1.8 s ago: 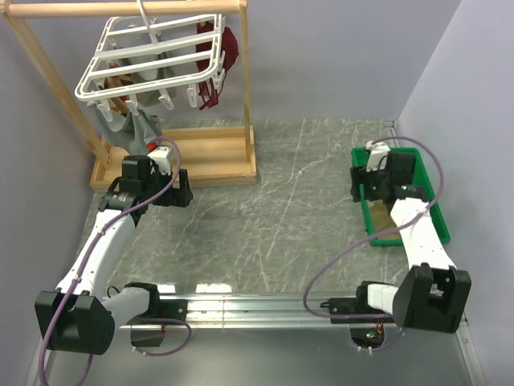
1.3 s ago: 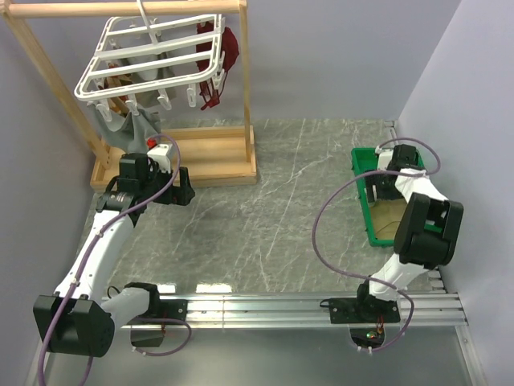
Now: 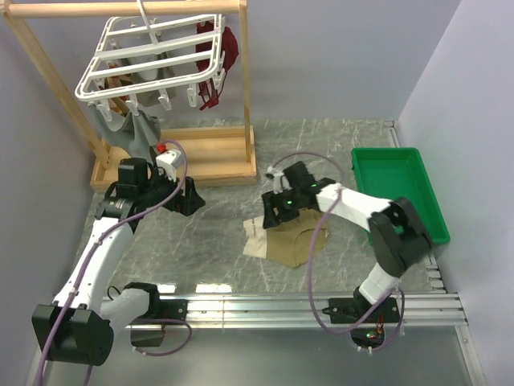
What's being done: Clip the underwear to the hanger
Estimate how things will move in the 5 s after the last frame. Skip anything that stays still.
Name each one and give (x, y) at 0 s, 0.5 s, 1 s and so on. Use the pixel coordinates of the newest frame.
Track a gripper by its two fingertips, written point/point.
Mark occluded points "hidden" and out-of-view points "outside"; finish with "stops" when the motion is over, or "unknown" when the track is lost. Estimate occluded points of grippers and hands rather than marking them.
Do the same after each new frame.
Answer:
olive underwear with cream waistband: (287, 238) (287, 236) (288, 249) (288, 257) (288, 257) (300, 222) (288, 225) (264, 242) (259, 239) stops
robot's left gripper: (183, 192)/(204, 202) (210, 217)/(225, 226) (209, 211)/(225, 219) (208, 204)/(224, 211) (207, 203)/(224, 210) (209, 202)/(225, 208) (219, 210)/(233, 215) (218, 207)/(232, 211) (204, 204)/(222, 209) (202, 183)/(221, 202) (147, 108)/(177, 116)
robot's right gripper: (265, 226)/(277, 221) (282, 212)/(290, 208) (283, 240)/(285, 236) (275, 219)/(279, 211) (276, 231)/(278, 222) (311, 184)/(311, 184) (310, 219)/(310, 219) (271, 243)/(271, 243) (290, 224)/(303, 222) (283, 185)/(296, 178) (255, 111)/(267, 103)

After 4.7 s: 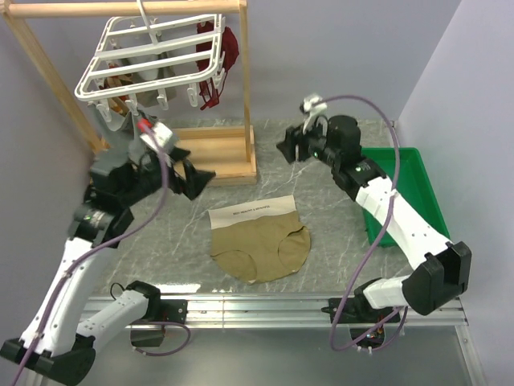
robot's left gripper: (189, 151)/(213, 170) (123, 106)/(146, 103) (151, 115)/(172, 115) (156, 105)/(171, 104) (159, 98)/(167, 98) (163, 100)/(170, 99) (153, 97)/(163, 95) (146, 100)/(164, 99) (151, 98)/(169, 97) (160, 98)/(169, 98) (163, 96)/(164, 96)
robot's right gripper: (277, 145)/(291, 136) (217, 129)/(228, 117) (203, 132)/(215, 119) (188, 120)/(199, 106) (171, 119)/(181, 103) (158, 115)/(169, 97) (162, 106)/(164, 103) (158, 117)/(159, 114) (159, 120)/(160, 117) (158, 121)/(160, 118) (182, 154)/(188, 141)

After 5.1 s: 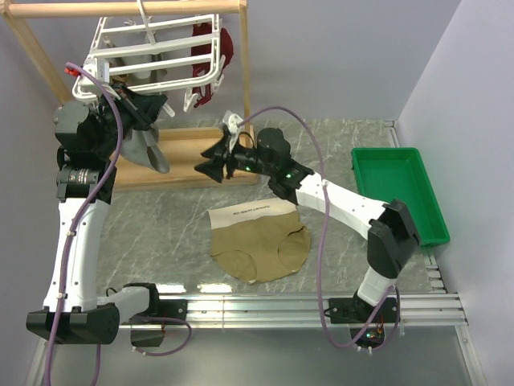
olive underwear with cream waistband: (259, 239) (259, 239) (259, 239) (261, 239) (261, 239) (260, 239) (260, 239) (262, 239) (265, 238) (237, 200) (215, 176)
robot's right gripper: (195, 167)/(201, 155) (211, 220)/(221, 208) (213, 230)/(226, 215) (221, 227)/(235, 212) (219, 222)/(234, 209) (212, 221)/(228, 210) (215, 224)/(231, 212) (227, 225)/(240, 215) (235, 216)/(235, 216) (223, 170)/(223, 170) (206, 151)/(206, 151)

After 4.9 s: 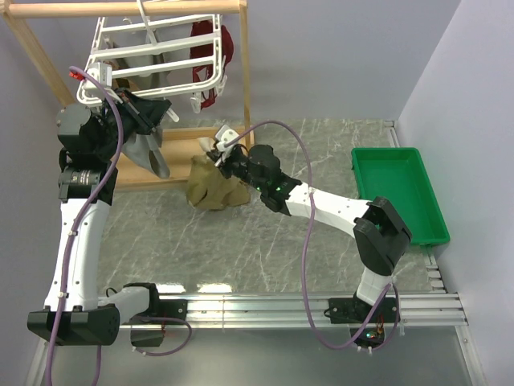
olive underwear with cream waistband: (217, 179) (204, 159) (204, 158) (200, 158) (197, 157) (194, 157) (192, 156) (190, 155) (190, 155) (189, 154) (186, 152)
white plastic clip hanger: (153, 60) (153, 60) (160, 58) (164, 57) (168, 57) (170, 56) (168, 55) stops
wooden rack with tray base: (153, 101) (153, 101) (158, 99) (161, 99) (164, 98) stops
robot's right gripper: (208, 152)/(208, 152) (197, 131)/(197, 131) (193, 125)/(193, 125) (189, 123)/(189, 123) (186, 119)/(186, 119) (185, 122)/(185, 122) (183, 119)/(183, 119) (181, 118)/(181, 118) (181, 118)/(181, 118) (180, 118)/(180, 118) (179, 114)/(179, 114)

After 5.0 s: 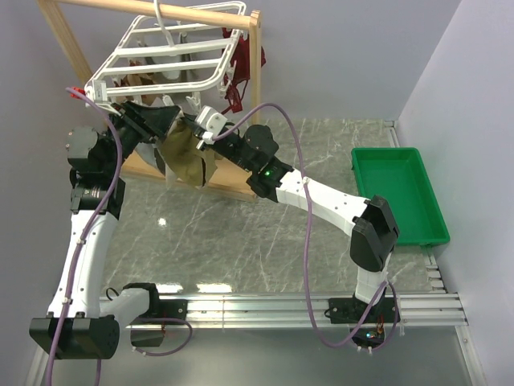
olive underwear with cream waistband: (186, 152) (189, 160) (173, 173) (184, 160) (175, 165) (169, 163) (166, 165) (174, 167) (176, 166) (183, 159) (189, 151)
robot's left gripper: (167, 108)/(177, 106) (154, 112)/(173, 109) (133, 128)/(153, 121) (150, 160)/(166, 157) (171, 158)/(185, 158) (170, 155)/(170, 155) (170, 159)/(170, 159) (174, 159)/(174, 159) (174, 159)/(174, 159) (169, 158)/(169, 158) (162, 159)/(173, 160)
robot's right gripper: (179, 114)/(179, 114) (171, 133)/(174, 127) (177, 164)/(182, 150) (212, 155)/(219, 146) (204, 158)/(211, 153) (195, 156)/(202, 152) (187, 147)/(192, 152) (184, 155)/(187, 166) (187, 161)/(187, 164) (203, 157)/(203, 157) (210, 149)/(210, 149)

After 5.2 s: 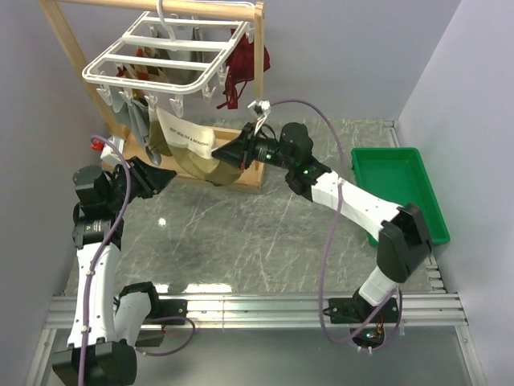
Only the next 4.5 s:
olive underwear with cream waistband: (191, 147) (187, 157) (191, 157) (201, 153) (202, 158) (199, 158) (201, 157) (198, 158) (195, 155) (193, 152)
robot's left gripper: (169, 173)/(174, 171) (191, 169)/(192, 168) (183, 167)/(185, 165) (178, 173)/(179, 172) (208, 169)/(208, 168) (212, 160)/(213, 160) (212, 161)/(213, 160) (198, 164)/(202, 163) (183, 171)/(191, 169) (180, 170)/(188, 167)
robot's right gripper: (212, 153)/(212, 153) (185, 194)/(185, 194) (197, 178)/(197, 178) (207, 164)/(207, 164) (194, 195)/(194, 195) (203, 200)/(202, 192) (217, 183)/(219, 171) (224, 169)/(229, 157) (226, 167)/(232, 154) (226, 152)/(235, 141)

